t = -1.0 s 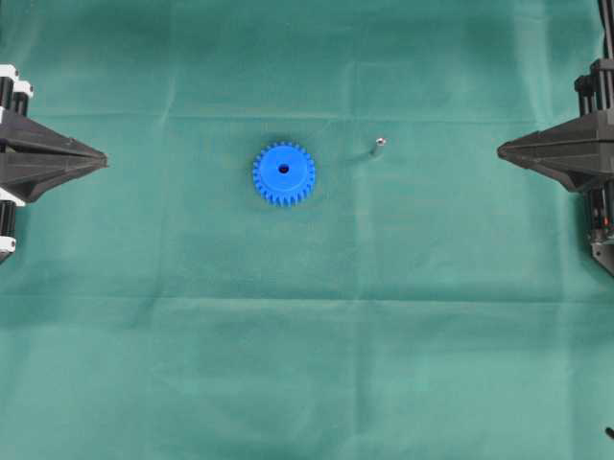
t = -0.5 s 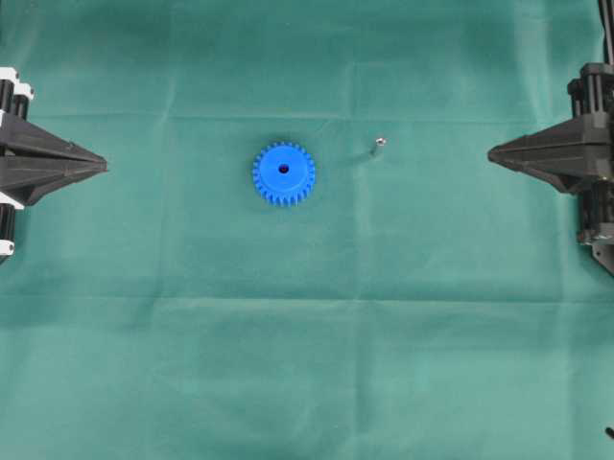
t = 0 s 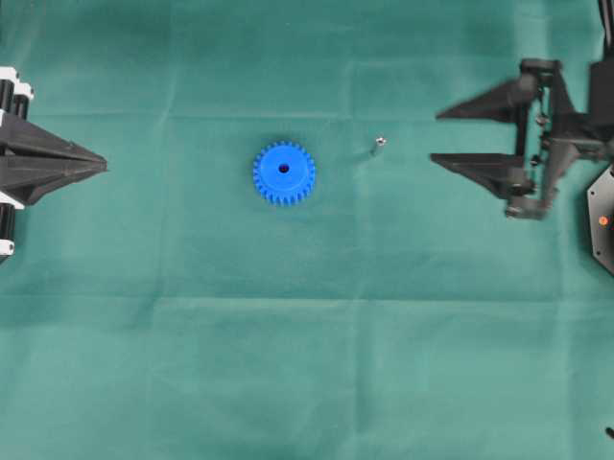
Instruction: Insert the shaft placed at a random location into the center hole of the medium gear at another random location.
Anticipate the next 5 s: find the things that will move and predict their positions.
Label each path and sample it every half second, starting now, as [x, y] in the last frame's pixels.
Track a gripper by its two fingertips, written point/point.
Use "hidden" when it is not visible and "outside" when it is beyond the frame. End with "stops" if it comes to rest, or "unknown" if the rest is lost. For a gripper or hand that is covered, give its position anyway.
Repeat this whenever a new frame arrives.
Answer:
small metal shaft: [379, 147] [379, 147] [379, 147] [379, 142] [379, 138] [379, 133] [371, 134] [343, 142] [295, 148] [283, 154] [283, 159]
robot's left gripper: [75, 143]/[74, 150] [75, 144]/[74, 151] [78, 145]/[77, 152] [80, 147]/[79, 154] [82, 148]/[81, 155] stops
robot's right gripper: [422, 161]/[429, 103] [377, 160]/[388, 111] [367, 160]/[380, 115] [372, 143]/[375, 132] [372, 142]/[375, 134] [375, 127]/[377, 119] [377, 123]/[379, 115] [338, 136]/[340, 128] [286, 141]/[288, 133] [272, 148]/[273, 139] [272, 151]/[274, 143]

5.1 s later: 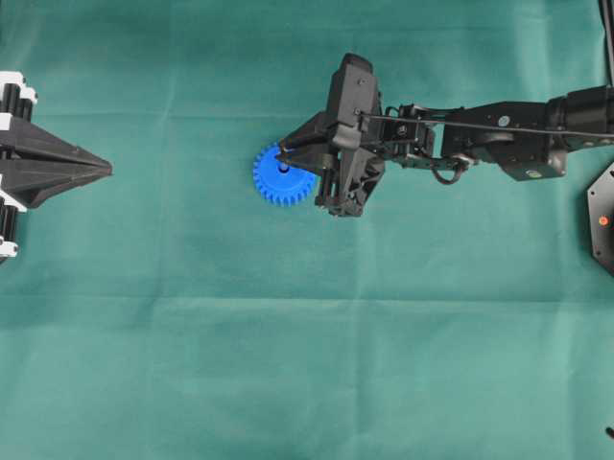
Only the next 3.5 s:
robot's right gripper: [272, 153]/[274, 145] [273, 161]/[275, 153] [271, 166]/[273, 157] [271, 165]/[272, 158] [270, 175]/[275, 148] [267, 189]/[276, 140] [270, 174]/[279, 120] [283, 173]/[292, 119]

